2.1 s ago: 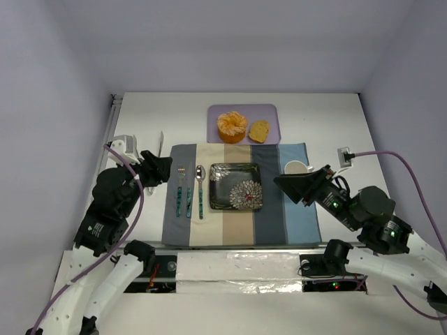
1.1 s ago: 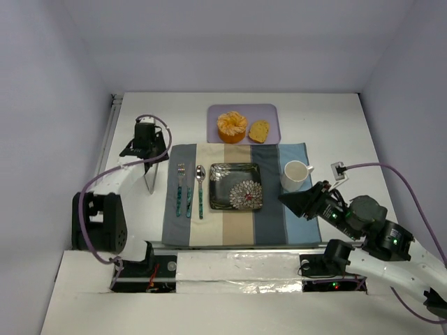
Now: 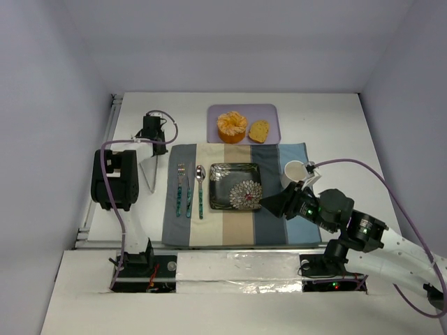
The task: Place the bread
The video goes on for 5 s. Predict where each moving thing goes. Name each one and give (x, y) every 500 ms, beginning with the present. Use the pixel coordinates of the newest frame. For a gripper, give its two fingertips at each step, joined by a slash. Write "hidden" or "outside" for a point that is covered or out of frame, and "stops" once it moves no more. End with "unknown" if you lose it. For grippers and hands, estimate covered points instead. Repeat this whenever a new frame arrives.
metal tongs: (149, 159) (153, 144) (174, 136) (204, 144) (214, 152) (220, 156) (224, 153) (236, 141) (254, 141) (265, 139) (270, 136)
robot's left gripper: (157, 150)/(160, 150) (151, 145)/(153, 145) (188, 107)/(190, 107) (214, 133)/(214, 134) (223, 144)/(223, 145) (225, 144)/(224, 146) (227, 141)/(226, 149) (224, 144)/(230, 154) (203, 157)/(217, 164) (188, 177)/(193, 178) (184, 177)/(190, 179)
robot's right gripper: (259, 200)/(263, 199) (256, 199)/(256, 199) (236, 190)/(236, 190) (213, 180)/(224, 176) (202, 186)/(210, 181) (206, 184)/(210, 181) (215, 179)/(218, 178) (225, 164)/(230, 164) (245, 161)/(251, 161) (256, 159)/(261, 160) (264, 148)/(270, 151)

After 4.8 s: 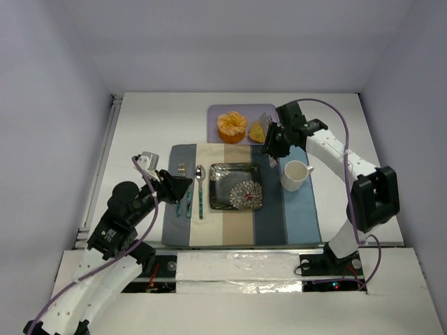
metal tongs: (269, 135) (271, 137) (273, 139) (274, 144) (253, 187) (242, 191) (241, 192) (246, 166) (251, 141) stops
bread slice: (259, 131) (259, 131) (261, 128) (262, 126) (229, 167) (221, 172) (220, 178) stops
robot's right gripper: (261, 153)/(267, 155) (266, 153)/(272, 155) (265, 160)/(268, 161) (270, 157)/(272, 158) (248, 206)/(251, 206) (237, 211)/(239, 212) (237, 213)/(241, 213) (235, 194)/(242, 194) (244, 154)/(253, 156) (243, 151)/(252, 153) (243, 154)/(248, 155)

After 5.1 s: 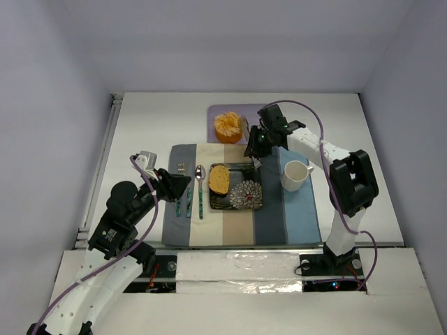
metal tongs: (250, 140) (256, 140) (266, 165) (270, 191) (274, 199) (274, 190) (303, 148) (337, 131) (333, 137) stops
round orange bun: (229, 127) (234, 126) (239, 147) (240, 174) (245, 184) stops
robot's right gripper: (244, 156)/(248, 156) (248, 150)/(251, 151) (260, 187)/(263, 188) (266, 209)/(270, 210) (269, 219)/(273, 220) (267, 212)/(275, 214) (284, 166)/(289, 167) (328, 143)/(332, 146) (325, 155)/(334, 157) (322, 148)/(340, 152) (320, 109)/(320, 109)

